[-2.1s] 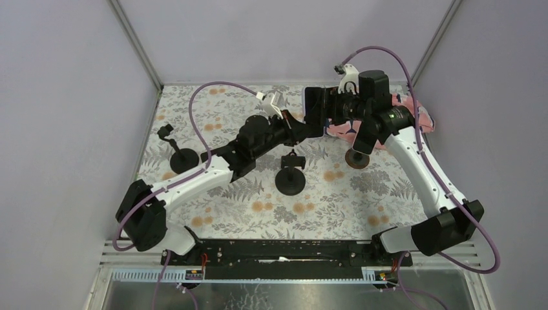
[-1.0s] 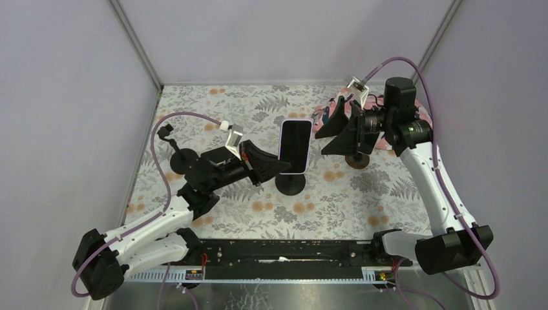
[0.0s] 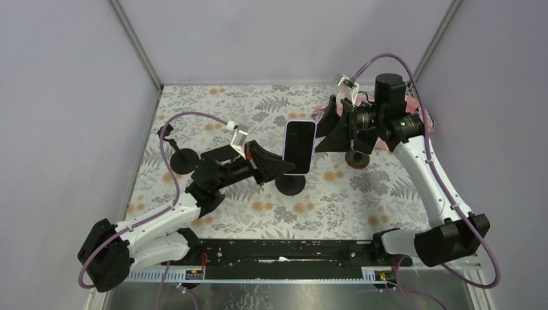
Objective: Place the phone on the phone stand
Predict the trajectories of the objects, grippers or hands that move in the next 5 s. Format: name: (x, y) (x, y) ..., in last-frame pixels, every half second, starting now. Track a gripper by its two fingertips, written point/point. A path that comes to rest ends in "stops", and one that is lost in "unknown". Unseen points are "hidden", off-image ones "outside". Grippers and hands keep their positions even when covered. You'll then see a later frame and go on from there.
black phone in lilac case: (299, 147) (300, 148) (300, 151) (300, 154) (299, 159) (300, 160) (297, 167) (298, 155) (299, 151) (301, 152) (301, 155)
robot's left gripper: (295, 162)/(295, 162) (297, 162)/(297, 163) (297, 163)/(297, 163) (295, 151)/(299, 167) (290, 129)/(298, 142) (301, 149)/(302, 151) (299, 157)/(299, 157) (294, 142)/(295, 143) (296, 140)/(297, 142) (301, 139)/(303, 143) (301, 142)/(302, 144)
robot's right gripper: (315, 149)/(308, 136) (311, 149)/(305, 138) (307, 145)/(305, 141) (304, 147)/(303, 145) (304, 152)/(303, 151) (304, 153)/(303, 152) (307, 163)/(302, 150) (305, 171)/(301, 162) (303, 167)/(302, 165) stops

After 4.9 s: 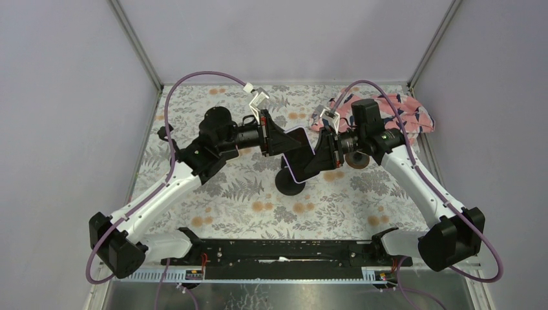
black phone in lilac case: (301, 155) (301, 156) (301, 157) (301, 157) (301, 158) (301, 158) (298, 159) (279, 153) (274, 149) (281, 151) (289, 152)
robot's left gripper: (301, 142)/(302, 143) (300, 146)/(302, 148) (299, 147)/(300, 149) (299, 147)/(300, 148) (299, 148)/(300, 149) (300, 148)/(300, 149) (301, 154)/(301, 154) (275, 143)/(275, 144) (273, 140)/(273, 141) (277, 135)/(277, 136) (286, 137)/(286, 138)
robot's right gripper: (304, 170)/(303, 168) (304, 171)/(303, 169) (304, 171)/(303, 169) (303, 171)/(303, 169) (303, 171)/(303, 170) (304, 172)/(303, 171) (305, 175)/(302, 166) (315, 173)/(321, 155) (300, 172)/(306, 162) (299, 164)/(303, 160) (300, 168)/(307, 159)

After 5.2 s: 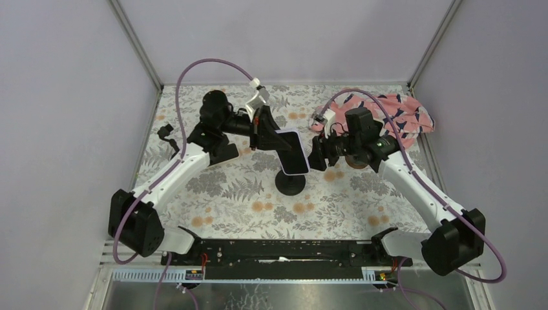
robot's right gripper: (303, 165)/(309, 157) (300, 166)/(304, 160) (299, 166)/(302, 162) (302, 159)/(305, 155) (305, 156)/(310, 145) (306, 164)/(311, 157) (305, 158)/(309, 154) (307, 155)/(311, 152) (309, 154)/(313, 151) stops

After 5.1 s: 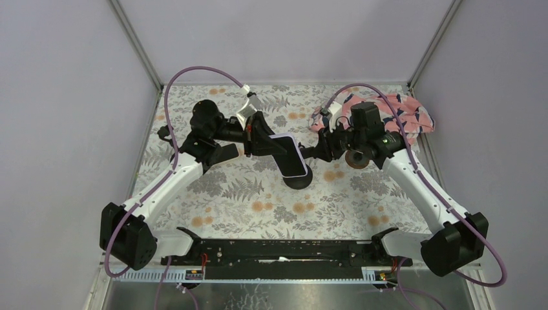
black phone in lilac case: (289, 156) (289, 156) (289, 156) (289, 156) (291, 155) (294, 154) (304, 156) (315, 159) stops
robot's left gripper: (288, 147)/(288, 149) (288, 147)/(288, 149) (289, 148)/(288, 149) (289, 148)/(288, 149) (289, 148)/(289, 149) (292, 147)/(291, 149) (319, 149)/(318, 150) stops

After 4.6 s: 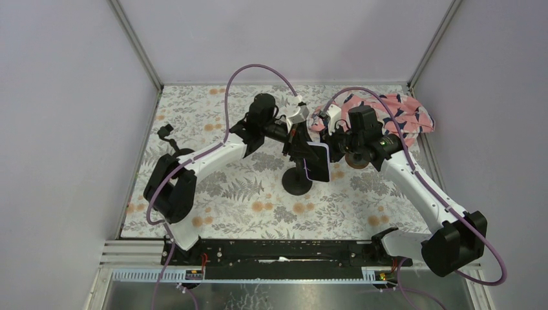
black phone in lilac case: (317, 162) (318, 162) (316, 161) (311, 159) (310, 158) (310, 158) (307, 156) (302, 154) (299, 152) (297, 150) (297, 147)
robot's left gripper: (319, 152)/(318, 154) (320, 153)/(320, 155) (320, 153)/(320, 155) (315, 151)/(314, 153) (310, 148)/(310, 149) (311, 147)/(311, 149) (309, 147)/(309, 148) (298, 143)/(298, 144) (298, 140)/(298, 141) (295, 139)/(295, 140) (292, 137)/(293, 138)
robot's right gripper: (314, 155)/(315, 153) (314, 154)/(316, 153) (315, 153)/(316, 152) (315, 151)/(316, 149) (313, 149)/(314, 147) (314, 148)/(315, 146) (312, 147)/(314, 145) (307, 146)/(308, 145) (307, 143)/(309, 142) (306, 141)/(308, 139) (305, 137)/(306, 136)

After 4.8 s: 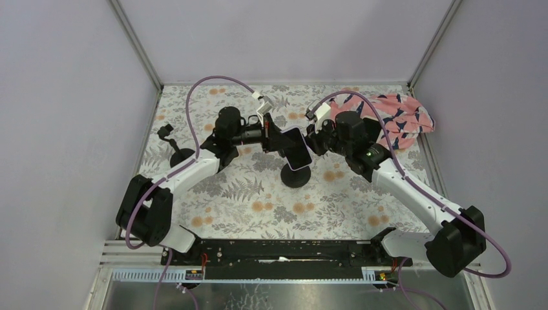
black phone in lilac case: (296, 148) (298, 146) (300, 143) (301, 143) (303, 143) (305, 142) (306, 142) (309, 142) (311, 143) stops
robot's left gripper: (293, 138)/(293, 139) (293, 135)/(294, 135) (297, 134)/(298, 135) (298, 134)/(299, 135) (301, 135)/(303, 135) (303, 136)/(304, 136) stops
robot's right gripper: (305, 139)/(306, 137) (305, 134)/(307, 133) (310, 132)/(311, 131) (311, 131)/(312, 131) (313, 130)/(314, 130) (313, 130)/(314, 130) (314, 130)/(314, 130) (314, 130)/(315, 130) stops

